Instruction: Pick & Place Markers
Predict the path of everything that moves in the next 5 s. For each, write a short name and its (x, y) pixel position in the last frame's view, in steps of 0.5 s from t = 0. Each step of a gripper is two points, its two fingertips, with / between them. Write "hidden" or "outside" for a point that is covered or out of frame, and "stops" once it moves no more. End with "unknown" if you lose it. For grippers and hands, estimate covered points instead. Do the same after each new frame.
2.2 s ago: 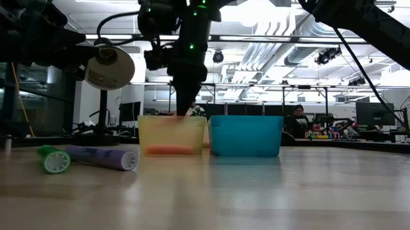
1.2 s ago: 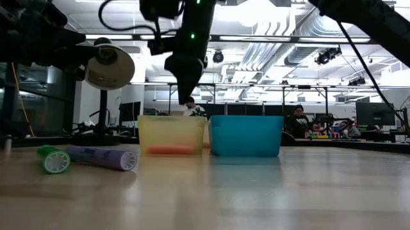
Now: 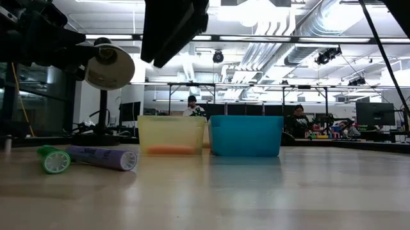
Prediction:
purple marker: (101, 157) (101, 157) (101, 157) (101, 157) (101, 157) (112, 157) (136, 157) (164, 144) (210, 77) (214, 83) (218, 89)
right gripper: (146, 61)/(158, 66) (118, 86)/(141, 91) (84, 134)/(119, 132) (83, 155)/(121, 151) (79, 164)/(119, 158) (106, 164)/(124, 160) (135, 166)/(146, 161) (168, 153)/(174, 149) (217, 82)/(218, 81) (220, 88)/(221, 86) (223, 93)/(224, 91)

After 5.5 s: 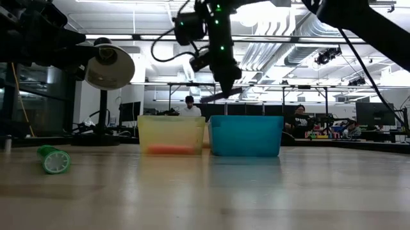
purple marker: (222, 95) (212, 105) hidden hidden hidden hidden hidden hidden hidden hidden hidden
right gripper: (226, 98)/(227, 96) (215, 107)/(217, 106) (211, 127)/(212, 125) (211, 129)/(213, 128) (211, 132)/(213, 130) (207, 107)/(209, 106) (192, 83)/(194, 83) (162, 58)/(169, 63) (120, 58)/(135, 66) (87, 81)/(111, 88) (63, 104)/(95, 111)

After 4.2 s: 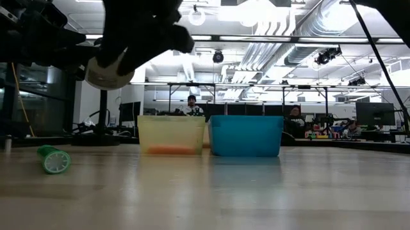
green marker: (53, 159) (53, 159) (53, 159) (53, 159) (72, 158) (96, 157) (111, 156) (125, 156) (176, 145) (198, 93) (203, 38)
right gripper: (102, 66)/(121, 75) (78, 90)/(105, 98) (54, 113)/(89, 120) (32, 141)/(76, 146) (49, 163)/(93, 159) (83, 165)/(116, 159) (112, 165)/(130, 160) (135, 166)/(144, 161) (190, 153)/(193, 150) (211, 98)/(213, 96) (214, 44)/(216, 43)

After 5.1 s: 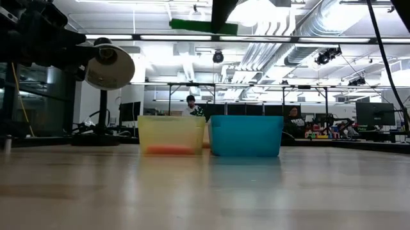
orange-red marker: (169, 148) (169, 148) (169, 148) (169, 148) (169, 148) (169, 148) (169, 148) (169, 148) (169, 148) (201, 150) (209, 151)
green marker: (204, 27) (204, 46) (205, 66) (215, 107) hidden hidden hidden hidden hidden hidden hidden
yellow plastic bin: (172, 135) (172, 135) (172, 135) (172, 135) (172, 135) (172, 135) (172, 135) (172, 135) (172, 135) (196, 135) (202, 135)
blue plastic bin: (246, 135) (246, 135) (246, 135) (246, 135) (246, 135) (246, 135) (246, 135) (246, 135) (246, 135) (268, 136) (273, 136)
right gripper: (215, 33)/(217, 33) (214, 51)/(215, 50) (213, 70)/(214, 68) (222, 111)/(223, 109) (222, 131)/(223, 130) (220, 135)/(219, 132) (220, 135)/(219, 132) (212, 106)/(211, 104) (207, 116)/(202, 111) (234, 95)/(235, 94) (249, 53)/(253, 53)

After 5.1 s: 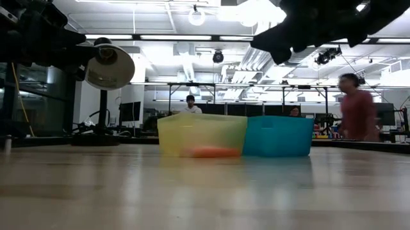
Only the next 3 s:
right gripper: (250, 44)/(255, 44) (280, 60)/(284, 61) (302, 62)/(306, 62) (312, 65)/(316, 64) (312, 65)/(316, 60) stops

